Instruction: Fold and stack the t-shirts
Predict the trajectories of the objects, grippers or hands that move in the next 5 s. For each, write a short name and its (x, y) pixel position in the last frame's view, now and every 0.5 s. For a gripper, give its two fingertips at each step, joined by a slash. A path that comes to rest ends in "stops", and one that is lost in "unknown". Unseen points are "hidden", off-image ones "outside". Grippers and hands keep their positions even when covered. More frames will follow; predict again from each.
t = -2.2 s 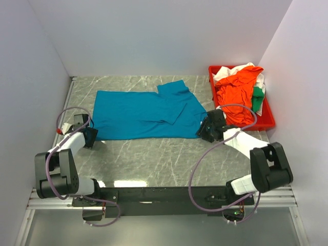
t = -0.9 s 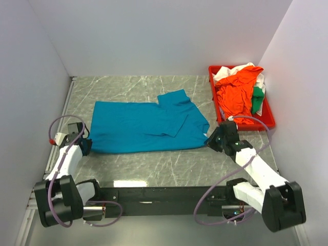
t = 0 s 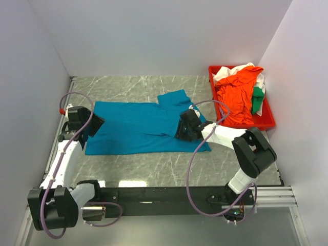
robot's left gripper: (98, 127)/(104, 120) (100, 127)/(105, 120) (100, 127)/(106, 120) (102, 124)/(108, 117) (101, 112)/(107, 104) (102, 113)/(108, 105) (101, 109)/(107, 102) stops
robot's right gripper: (175, 136)/(181, 138) (171, 135)/(177, 136) (171, 132)/(172, 133) (163, 124)/(166, 125) (162, 116)/(169, 117) (176, 124)/(180, 125) (176, 120)/(178, 120) (173, 115)/(175, 116) (163, 117)/(167, 117) (161, 120)/(165, 120) (160, 122)/(163, 122)

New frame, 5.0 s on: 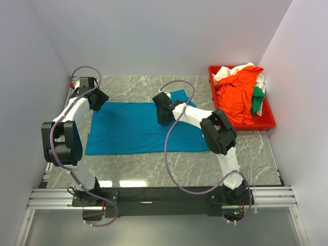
robot's left gripper: (101, 107)/(107, 100) (101, 107)/(107, 100) (101, 107)/(107, 100) (101, 107)/(106, 100) (100, 106)/(105, 99) (96, 100)/(101, 96) (95, 102)/(100, 98) (97, 102)/(98, 101) (98, 101)/(98, 101) stops
robot's right gripper: (160, 122)/(163, 122) (162, 122)/(162, 122) (161, 122)/(161, 122) (159, 122)/(159, 122) (156, 121)/(160, 120) (179, 89)/(183, 90) (181, 88)/(187, 90) (181, 89)/(188, 91) (180, 90)/(186, 93) (177, 94)/(180, 95) (178, 95)/(178, 95)

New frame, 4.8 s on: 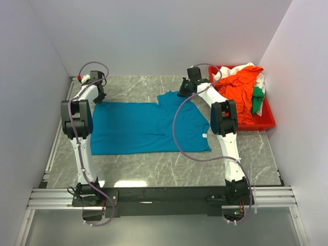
teal t-shirt: (148, 126) (148, 126) (148, 126) (148, 128) (148, 131) (148, 134) stops
robot's left gripper: (99, 102)/(99, 102) (98, 96)/(98, 96) (97, 98)/(97, 98) (94, 104)/(94, 104) (91, 114)/(91, 114) (90, 119)/(90, 119) (89, 124)/(89, 124) (90, 125)/(90, 125) (87, 130)/(90, 124) (99, 126)/(103, 120) (105, 126)/(109, 121)
robot's right gripper: (178, 95)/(178, 95) (179, 92)/(179, 92) (182, 91)/(182, 91) (188, 99)/(188, 99) (194, 106)/(194, 106) (198, 114)/(198, 114) (200, 122)/(200, 122) (199, 132)/(199, 132) (195, 132)/(200, 135) (179, 113)/(185, 114) (171, 121)/(176, 121)

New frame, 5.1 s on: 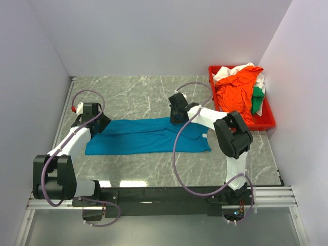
teal t-shirt: (148, 135) (148, 136) (148, 136) (148, 136) (148, 136) (149, 136) (149, 136) (149, 136) (149, 134) (151, 128) (161, 127)
robot's left gripper: (105, 126)/(109, 121) (105, 127)/(109, 121) (102, 128)/(105, 123) (102, 129)/(104, 125) (100, 135)/(101, 133) (99, 135)/(100, 134) (96, 132)/(96, 132) (104, 127)/(104, 127) (104, 134)/(104, 134) (109, 135)/(109, 135) (146, 149)/(146, 149)
robot's right gripper: (173, 122)/(174, 122) (171, 130)/(171, 130) (169, 141)/(169, 141) (164, 137)/(169, 137) (182, 120)/(188, 121) (186, 112)/(191, 114) (188, 107)/(194, 109) (178, 125)/(184, 126) (180, 138)/(186, 139) (176, 114)/(182, 115) (173, 102)/(180, 101)

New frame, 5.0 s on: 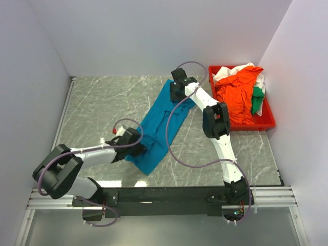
teal t-shirt: (161, 127) (165, 133) (167, 135) (169, 135) (172, 135) (171, 136) (170, 137) (170, 135) (173, 130) stops
robot's left gripper: (146, 149)/(146, 149) (149, 161)/(152, 160) (162, 162)/(164, 162) (166, 169)/(167, 169) (177, 165)/(179, 165) (172, 170)/(173, 170) (170, 173)/(172, 173) (167, 156)/(171, 156) (154, 144)/(158, 142) (146, 154)/(151, 152) (143, 165)/(150, 164)
robot's right gripper: (173, 102)/(180, 101) (175, 102)/(182, 101) (179, 99)/(187, 100) (183, 104)/(189, 105) (185, 95)/(190, 97) (185, 94)/(192, 97) (181, 102)/(187, 104) (177, 105)/(183, 107) (179, 95)/(186, 97) (184, 93)/(192, 96) (186, 161)/(193, 163)

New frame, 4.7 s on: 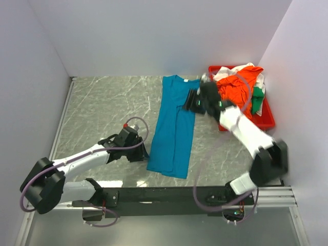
teal t-shirt: (174, 128) (174, 128) (174, 128) (175, 125) (175, 122) (176, 118) (176, 115) stops
robot's left gripper: (143, 159)/(149, 158) (142, 167)/(149, 166) (145, 166)/(151, 166) (151, 171)/(151, 171) (154, 174)/(154, 174) (163, 135)/(163, 135) (163, 120)/(163, 120) (163, 112)/(163, 112) (156, 111)/(163, 107) (164, 110)/(164, 110) (161, 112)/(161, 112)
robot's right gripper: (183, 108)/(191, 110) (185, 169)/(192, 171) (182, 173)/(187, 175) (187, 177)/(187, 177) (192, 177)/(192, 177) (190, 138)/(190, 138) (191, 123)/(191, 123) (192, 114)/(192, 114) (191, 109)/(196, 112) (180, 109)/(185, 111) (185, 110)/(190, 112)

